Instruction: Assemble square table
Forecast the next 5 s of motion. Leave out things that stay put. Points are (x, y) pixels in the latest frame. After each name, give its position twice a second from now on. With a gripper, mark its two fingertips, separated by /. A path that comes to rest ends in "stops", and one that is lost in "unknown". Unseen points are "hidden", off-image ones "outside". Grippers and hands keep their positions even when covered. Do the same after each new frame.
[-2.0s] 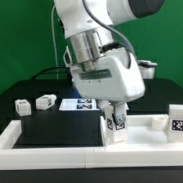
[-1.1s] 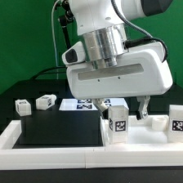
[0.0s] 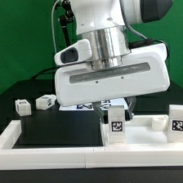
gripper: (109, 123)/(125, 120) (111, 122)/(122, 123) (117, 121)/(123, 124) (114, 121)/(144, 122) (106, 123)/(141, 119) (105, 125)/(137, 119) (112, 123)/(127, 121) (111, 123)/(126, 124) (112, 123)/(122, 125) (119, 122)/(121, 126) (121, 122)/(119, 127)

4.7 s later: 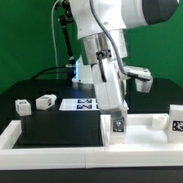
white tagged table leg: (118, 126) (118, 126) (118, 126) (118, 126) (118, 126) (118, 126) (118, 126) (118, 126) (117, 126) (115, 126) (112, 125)
white tagged table leg: (177, 125) (176, 125) (176, 125) (176, 125) (176, 125) (176, 125) (176, 125) (176, 125) (176, 125) (173, 123) (167, 121)
white square tabletop: (142, 132) (142, 133) (142, 133) (142, 133) (142, 133) (142, 133) (142, 133) (142, 133) (142, 133) (138, 132) (132, 132)
gripper: (120, 122)/(120, 126) (121, 120)/(119, 129) (137, 99)/(138, 106) (136, 101)/(138, 107) (140, 100)/(145, 108) (140, 101)/(144, 109) (128, 113)/(132, 120) (133, 115)/(137, 125) (135, 119)/(135, 120) (135, 119)/(135, 120) (116, 117)/(117, 118)

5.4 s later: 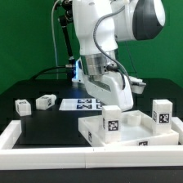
white tagged table leg: (112, 125) (126, 122) (138, 117) (142, 110) (134, 105) (125, 100) (124, 100) (137, 101) (145, 102) hidden hidden
white tagged table leg: (162, 118) (153, 109) (143, 103) (127, 99) hidden hidden hidden (93, 101) (100, 103) (104, 105) (108, 106)
white square tabletop: (126, 131) (117, 128) (115, 126) (114, 125) (105, 123) (95, 121) (96, 122) (112, 125) (129, 128) (134, 129) (138, 131)
gripper: (110, 118)/(111, 118) (87, 118)/(89, 118) (84, 120)/(86, 120) (78, 123)/(80, 123) (73, 125)/(75, 124) (86, 126)/(87, 125) (94, 127)/(95, 126) (107, 130)/(107, 130) (131, 132)/(131, 132) (132, 132)/(132, 132) (141, 135)/(140, 134)

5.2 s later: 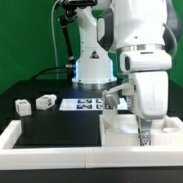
gripper: (145, 138)/(144, 138) (149, 142)/(148, 141) (151, 145)/(144, 139) (151, 146)/(143, 139) (150, 147)/(142, 139) (150, 144)/(142, 137) (134, 112)/(128, 108) (119, 97)/(117, 95) (98, 88)/(109, 87) (68, 82)/(89, 82) (62, 83)/(91, 83)

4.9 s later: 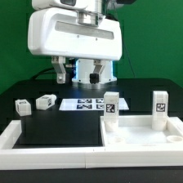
gripper: (65, 83)/(92, 83) (35, 86)/(67, 85) (36, 88)/(67, 87) (34, 89)/(61, 87) (31, 89)/(56, 88) (31, 90)/(54, 89) (33, 87)/(53, 86) (33, 89)/(52, 87) (35, 92)/(52, 91) (35, 94)/(53, 93) (35, 94)/(53, 93)

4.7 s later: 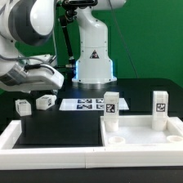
white tagged table leg: (46, 102) (46, 102) (46, 102) (46, 102) (46, 102) (46, 102) (45, 95) (44, 84) (45, 71) (51, 69) (56, 68)
gripper: (35, 94)/(52, 93) (33, 96)/(52, 94) (32, 98)/(51, 95) (34, 101)/(52, 100) (36, 101)/(50, 100) (39, 101)/(47, 100) (38, 92)/(46, 91) (37, 83)/(46, 81) (38, 69)/(48, 66) (40, 70)/(51, 68) (50, 61)/(63, 59)

